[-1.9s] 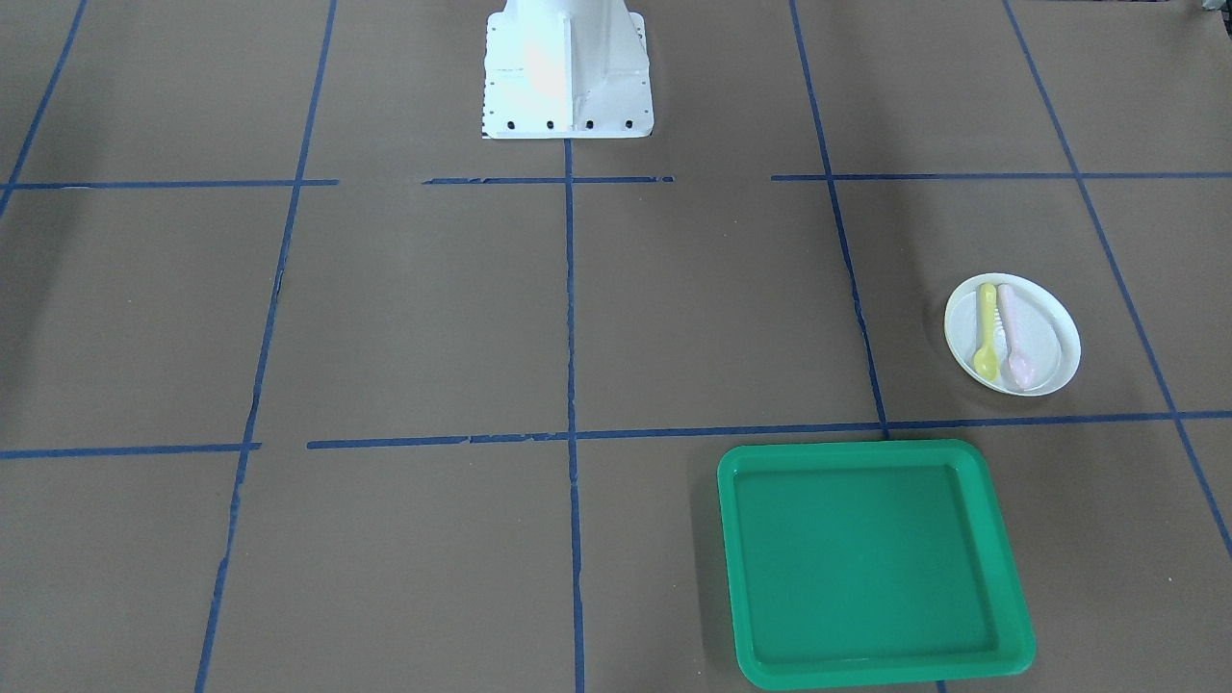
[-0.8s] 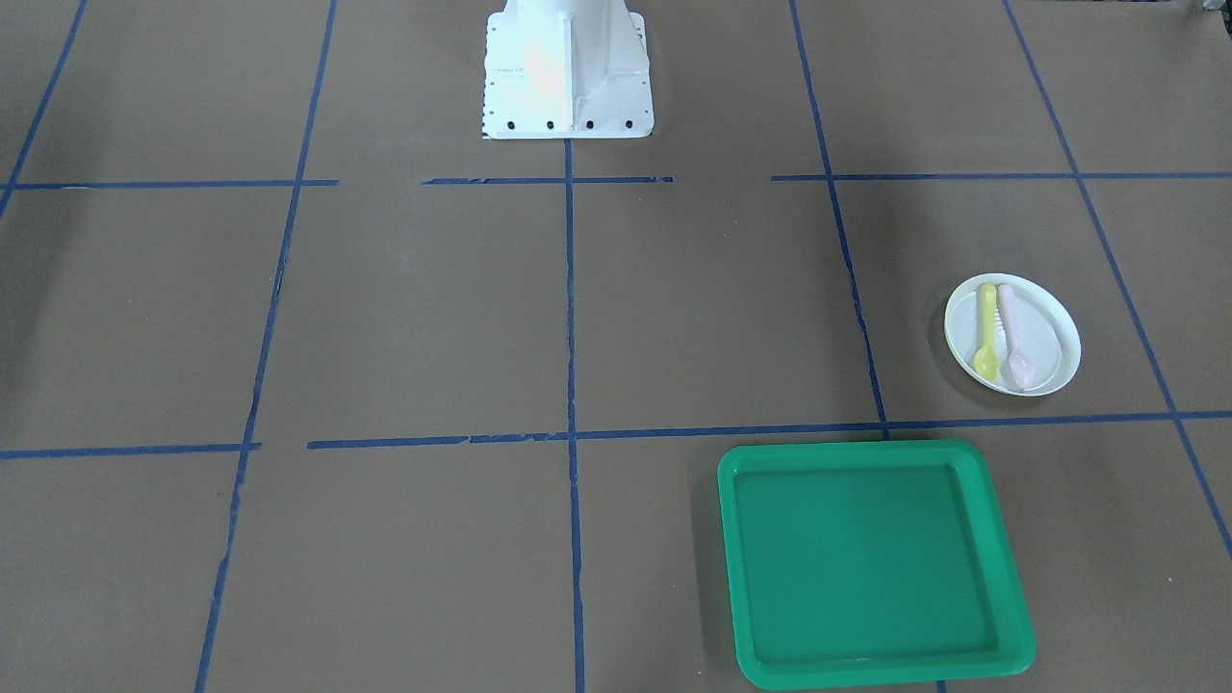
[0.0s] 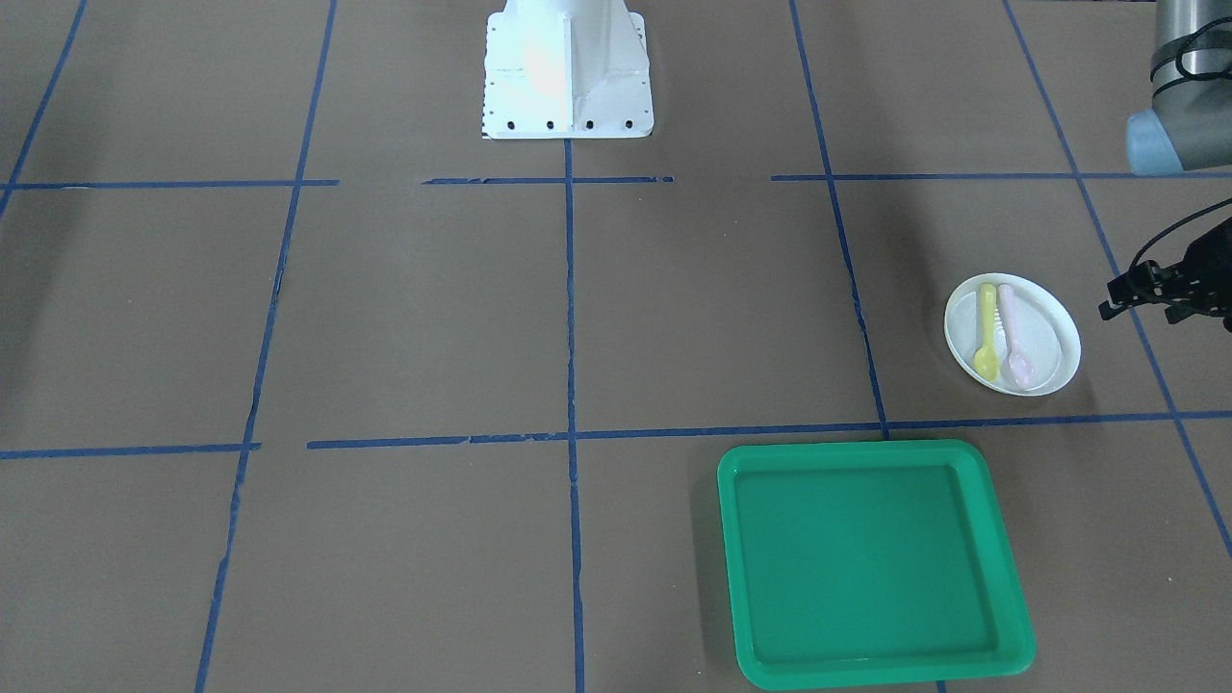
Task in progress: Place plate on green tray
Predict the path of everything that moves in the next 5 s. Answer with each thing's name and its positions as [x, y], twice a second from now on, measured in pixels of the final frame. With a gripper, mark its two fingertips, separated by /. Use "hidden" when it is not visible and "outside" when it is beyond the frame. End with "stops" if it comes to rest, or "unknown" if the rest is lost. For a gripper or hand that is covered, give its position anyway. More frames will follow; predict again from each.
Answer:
white plate: [1013, 335] [1013, 335] [1013, 335] [1012, 333] [1007, 326] [1003, 319] [998, 297] [970, 354] [941, 416] [914, 465] [886, 515]
yellow spoon: [988, 333] [988, 333] [988, 333] [986, 332] [981, 326] [976, 319] [971, 297] [943, 357] [914, 422] [888, 475] [863, 527]
pink spoon: [1014, 337] [1014, 337] [1014, 337] [1013, 335] [1006, 329] [999, 323] [994, 302] [969, 361] [943, 423] [915, 472] [888, 521]
robot's left gripper: [1168, 317]/[1106, 313] [1139, 329]/[1079, 325] [1115, 330]/[1057, 327] [1089, 332]/[1050, 330] [1066, 331]/[1063, 331] [1069, 314]/[1068, 314] [1062, 293]/[1060, 292] [1038, 322]/[1036, 322] [1002, 399]/[1001, 399] [963, 463]/[961, 464] [936, 492]/[935, 493]

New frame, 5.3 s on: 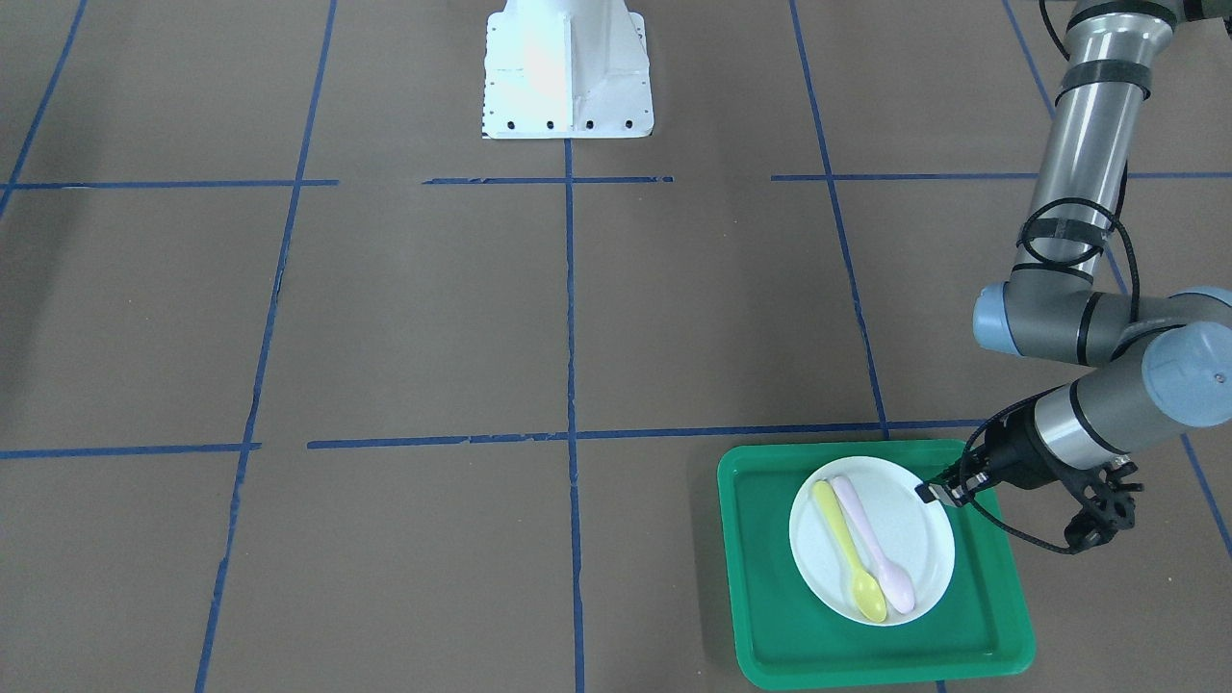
robot's left gripper: [925, 493]/[924, 494] [921, 491]/[919, 492] [936, 479]/[912, 497] [972, 470]/[934, 498] [1028, 419]/[989, 436] [1135, 361]/[1089, 361] outside/[1227, 333] outside outside outside outside

